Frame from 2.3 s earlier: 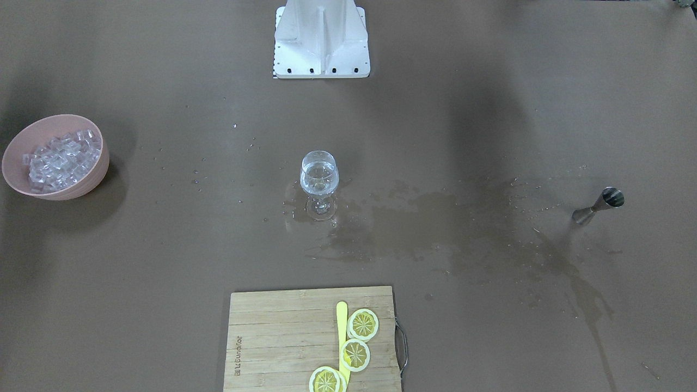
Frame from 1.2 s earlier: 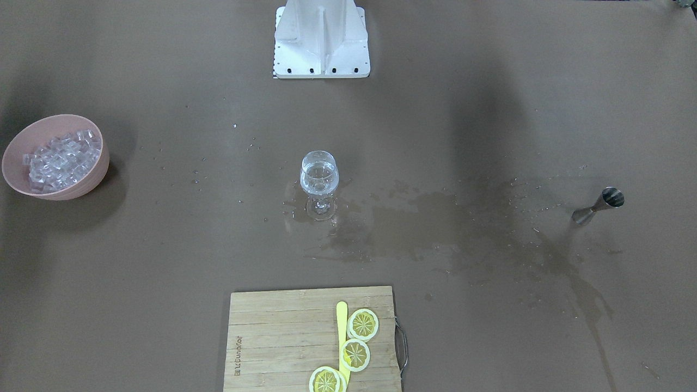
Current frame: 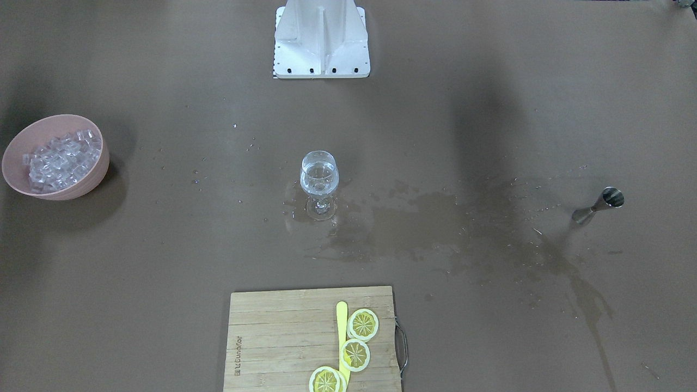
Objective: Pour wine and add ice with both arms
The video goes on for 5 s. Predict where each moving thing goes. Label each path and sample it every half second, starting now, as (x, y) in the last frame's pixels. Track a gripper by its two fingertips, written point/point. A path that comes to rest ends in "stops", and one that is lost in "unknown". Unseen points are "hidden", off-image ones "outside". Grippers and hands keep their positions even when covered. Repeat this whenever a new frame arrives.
robot's left gripper: outside outside outside/(659, 170) (669, 186)/(629, 167) (647, 181)/(612, 161) (640, 190)/(603, 172) (618, 200)/(580, 185) (631, 212)/(591, 200) (627, 214)/(588, 204) (617, 217)/(580, 207) (612, 220)/(581, 211)

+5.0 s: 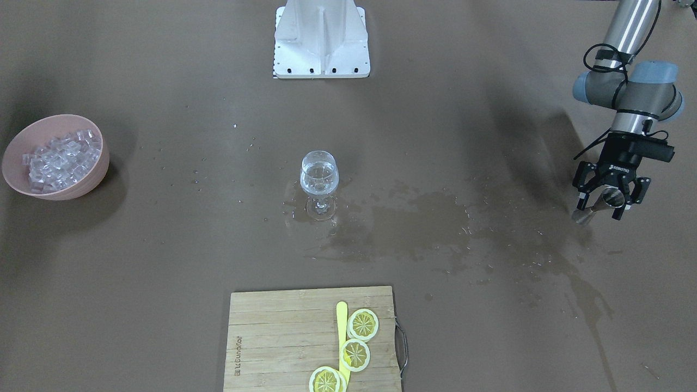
steel jigger: (599, 205) (589, 204) (578, 203) (568, 203) (519, 199) (485, 190) (454, 180) (423, 173) (393, 166) (372, 164) (364, 169)
robot's left gripper: (613, 220)/(580, 211) (596, 219)/(585, 215) (585, 216)/(577, 213) (558, 218)/(550, 214) (504, 218)/(496, 211) (473, 211)/(465, 204) (440, 202)/(432, 195) (404, 193)/(397, 185) (367, 184)/(359, 178) (364, 186)/(356, 181) (355, 190)/(348, 187)

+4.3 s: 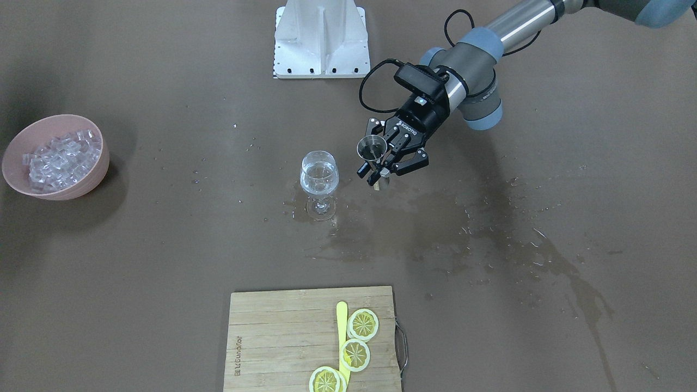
steel jigger: (376, 162) (368, 167) (360, 172) (354, 176) (354, 177) (355, 178) (355, 178) (356, 175) (351, 166) (364, 164) (406, 176)
robot's left gripper: (367, 185)/(359, 179) (359, 187)/(352, 183) (351, 194)/(344, 191) (349, 197)/(344, 195) (351, 200)/(346, 199) (349, 199)/(346, 199) (350, 197)/(349, 199) (352, 194)/(352, 196) (348, 186)/(349, 189) (341, 171)/(341, 174) (392, 190)/(384, 191)

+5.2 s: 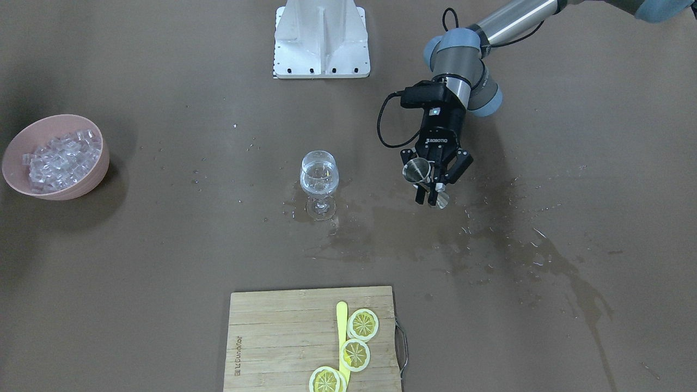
steel jigger: (426, 182) (498, 209) (570, 237) (612, 255) (627, 264) (642, 272) (647, 277) (642, 277) (637, 271) (635, 265) (635, 265)
robot's left gripper: (425, 204)/(416, 203) (515, 237)/(504, 235) (589, 257)/(577, 255) (617, 272)/(607, 272) (648, 284)/(638, 286) (650, 289)/(641, 291) (647, 289)/(638, 291) (643, 287)/(633, 289) (647, 285)/(626, 289) (658, 275)/(619, 280) (652, 247)/(615, 248)

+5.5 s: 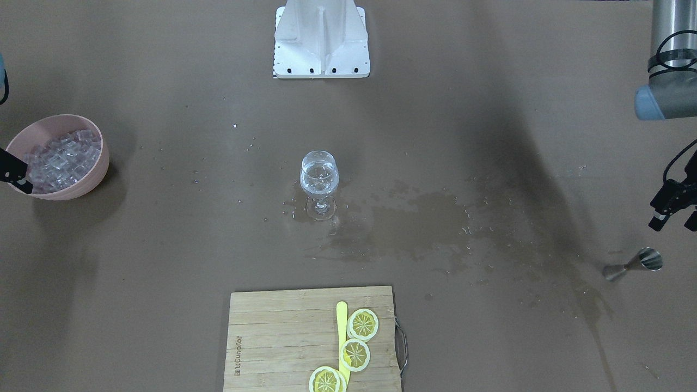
clear ice cube: (59, 163) (59, 163) (59, 163) (66, 164) (74, 165) (82, 166) (144, 165) (234, 161) (305, 163) (311, 168) (316, 173)
robot's right gripper: (31, 191)/outside (51, 156)/(9, 162) (70, 156)/(35, 157) (74, 166)/(45, 165) (67, 166)/(57, 166) (85, 172)/(76, 172) (136, 178)/(125, 177) (254, 161)/(243, 159) (307, 171)/(297, 168) (314, 170)/(303, 167) (317, 174)/(288, 167)

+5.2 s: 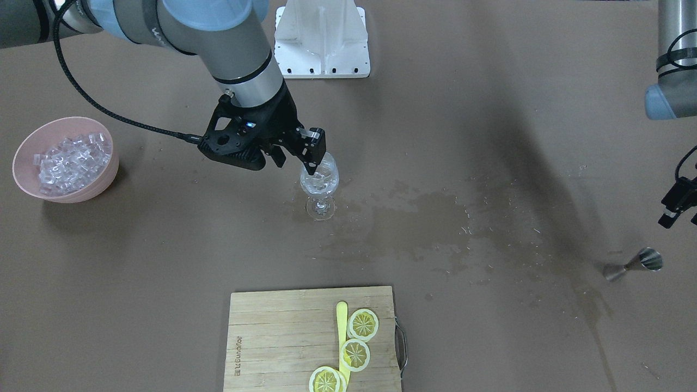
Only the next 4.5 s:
robot's left gripper: (693, 226)/(664, 228) (677, 218)/(652, 219) (691, 203)/(655, 199) outside/(696, 180) outside/(696, 149) outside/(691, 145) outside/(687, 140) outside/(682, 137) stops
robot's right gripper: (296, 184)/(266, 177) (191, 214)/(160, 208) (84, 233)/(32, 228) outside outside outside outside outside stops

